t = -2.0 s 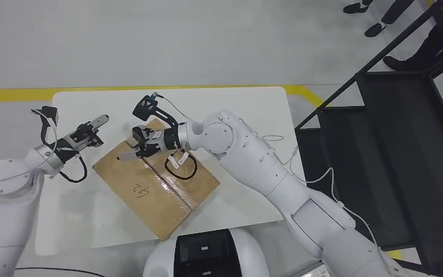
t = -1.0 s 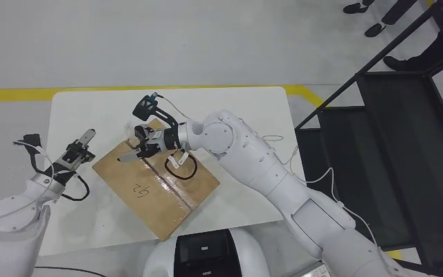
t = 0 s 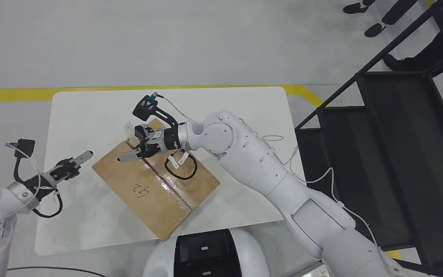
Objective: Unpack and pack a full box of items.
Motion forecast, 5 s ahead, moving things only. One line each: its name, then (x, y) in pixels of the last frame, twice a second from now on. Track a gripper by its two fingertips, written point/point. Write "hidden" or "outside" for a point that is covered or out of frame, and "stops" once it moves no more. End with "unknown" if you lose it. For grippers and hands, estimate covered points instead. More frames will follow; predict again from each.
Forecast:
taped cardboard box: (158, 177) (158, 177) (162, 176) (165, 175) (166, 173) (166, 173) (166, 172) stops
robot's left gripper: (78, 164)/(91, 153) (94, 178)/(102, 171) (108, 169)/(107, 160) (118, 162)/(120, 155) (113, 148)/(109, 139) stops
robot's right gripper: (119, 161)/(138, 134) (119, 161)/(138, 134) (119, 161)/(138, 134) (119, 161)/(138, 134) (119, 161)/(139, 134) (128, 145)/(134, 139) (137, 137)/(137, 137) (139, 133)/(140, 133) (138, 137)/(145, 129) (142, 138)/(142, 137) (131, 152)/(155, 122)

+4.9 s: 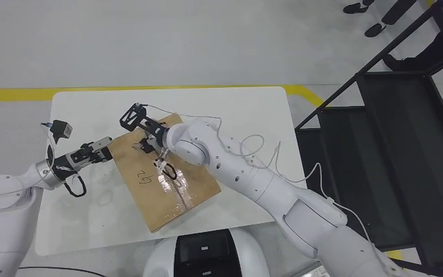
robot's left gripper: (113, 148)/(109, 139) (113, 148)/(109, 139) (113, 148)/(109, 139) (113, 148)/(109, 139) (113, 148)/(109, 139) (113, 148)/(109, 139) (113, 148)/(109, 139) (113, 148)/(109, 139) (113, 148)/(109, 139) (113, 148)/(109, 139) (83, 143)/(69, 128)
robot's right gripper: (132, 150)/(153, 124) (129, 157)/(153, 122) (129, 163)/(146, 120) (131, 157)/(142, 113) (129, 155)/(144, 112) (131, 163)/(143, 119) (133, 145)/(141, 121) (137, 135)/(137, 134) (134, 132)/(135, 132) (118, 128)/(119, 128) (122, 138)/(122, 137)

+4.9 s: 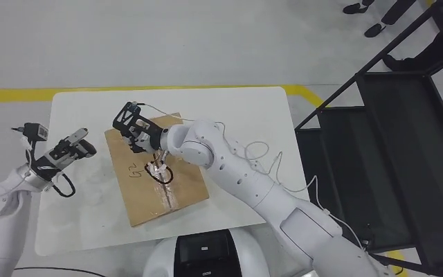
robot's left gripper: (95, 143)/(85, 130) (70, 143)/(51, 128) stops
robot's right gripper: (123, 138)/(123, 138) (122, 133)/(122, 133) (121, 134)/(121, 134) (114, 142)/(114, 142) (112, 138)/(112, 138) (128, 123)/(128, 123) (138, 118)/(139, 118) (142, 119)/(142, 118) (142, 122)/(142, 122) (133, 138)/(150, 113) (125, 141)/(152, 106)

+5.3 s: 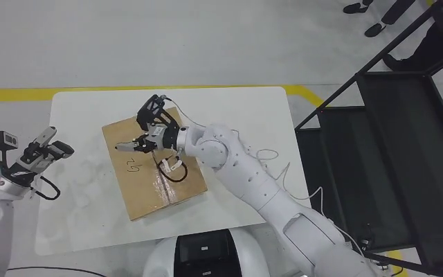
robot's right gripper: (116, 149)/(140, 118) (116, 151)/(140, 139) (123, 146)/(146, 143) (119, 131)/(143, 130) (113, 116)/(138, 119) (116, 116)/(144, 121) (120, 122)/(145, 128) (112, 128)/(134, 132) (130, 149)/(148, 157) (130, 155)/(150, 162) (139, 177)/(156, 180)

